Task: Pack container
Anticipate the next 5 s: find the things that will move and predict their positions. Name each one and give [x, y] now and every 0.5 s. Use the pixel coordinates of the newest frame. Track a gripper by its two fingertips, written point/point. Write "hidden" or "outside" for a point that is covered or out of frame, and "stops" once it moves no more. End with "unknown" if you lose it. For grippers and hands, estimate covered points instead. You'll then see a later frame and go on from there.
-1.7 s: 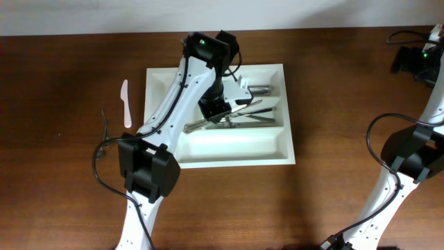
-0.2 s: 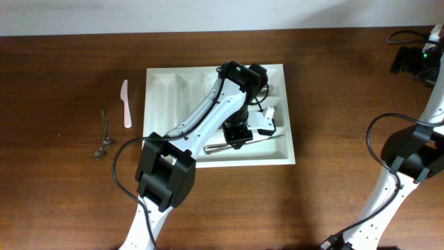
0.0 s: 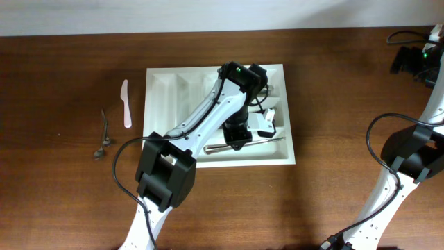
robot's left gripper: [237, 146]/[238, 149] [233, 145]/[233, 148] [233, 144]/[233, 148] [232, 142]/[233, 150] [231, 135]/[234, 157] [222, 101]/[234, 130] [107, 84]/[142, 85] [87, 86]/[121, 78] [103, 92]/[134, 87] [103, 100]/[135, 93] [112, 111]/[142, 104]

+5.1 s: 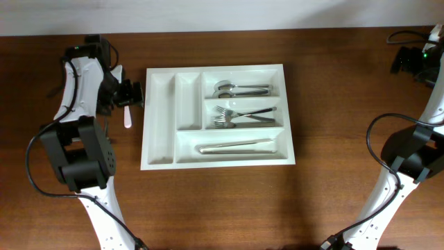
robot's left gripper: [114, 113]/[143, 106] [115, 114]/[144, 106] [111, 107]/[140, 100] [110, 109]/[138, 102] [111, 108]/[138, 102] [116, 111]/[142, 107] [119, 110]/[144, 107] [126, 109]/[138, 107] [128, 108]/[136, 107] [130, 107]/[134, 107] [129, 104]/[133, 103]

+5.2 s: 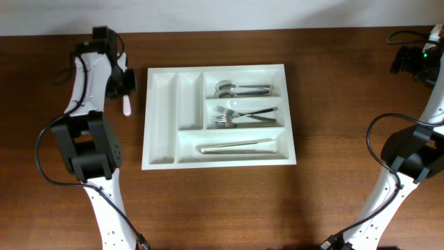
pale pink plastic knife: [125, 90] [123, 72] [157, 73] [185, 77] [187, 88] [187, 98] [190, 102] [192, 105] stops
robot's left gripper: [125, 92]/[128, 92] [128, 73]/[132, 73] [176, 76]/[180, 76] [183, 81]/[187, 81] [187, 93]/[190, 93] [187, 101]/[191, 101] [187, 101]/[194, 101] [183, 98]/[196, 98] [133, 76]/[166, 71] [108, 77]/[143, 71] [76, 113]/[114, 103]

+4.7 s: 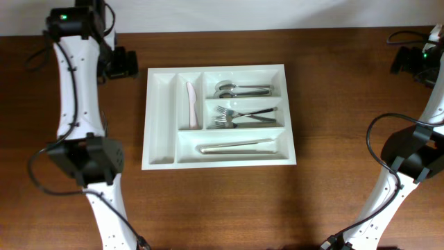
robot's left gripper: [100, 83]/[135, 76] [71, 133]/[108, 121] [83, 155]/[118, 143] [88, 157]/[122, 146] [75, 152]/[108, 139] [67, 150]/[101, 137] [75, 160]/[108, 151] [71, 160]/[105, 155] [73, 156]/[106, 154] [77, 153]/[108, 152] [80, 156]/[110, 155]

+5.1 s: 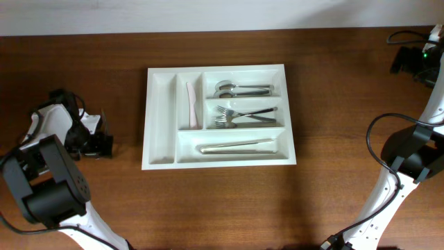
robot's left gripper: [82, 158]/[112, 157] [82, 158]/[110, 156] [86, 155]/[106, 154] [89, 154]/[103, 154] [89, 152]/[103, 152] [92, 151]/[102, 150] [93, 151]/[102, 150] stops

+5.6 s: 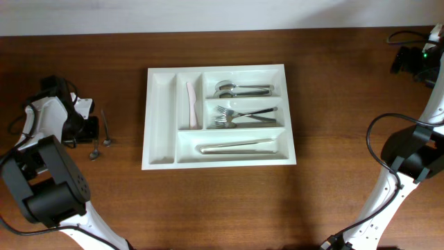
robot's left gripper: [91, 140]/[92, 140] [88, 142]/[95, 141] [90, 144]/[97, 143] [89, 163]/[96, 159] [91, 154]/[96, 146] [96, 155]/[100, 147] [81, 151]/[85, 142] [95, 167]/[98, 158] [90, 166]/[93, 155] [93, 169]/[94, 158] [90, 166]/[92, 155]

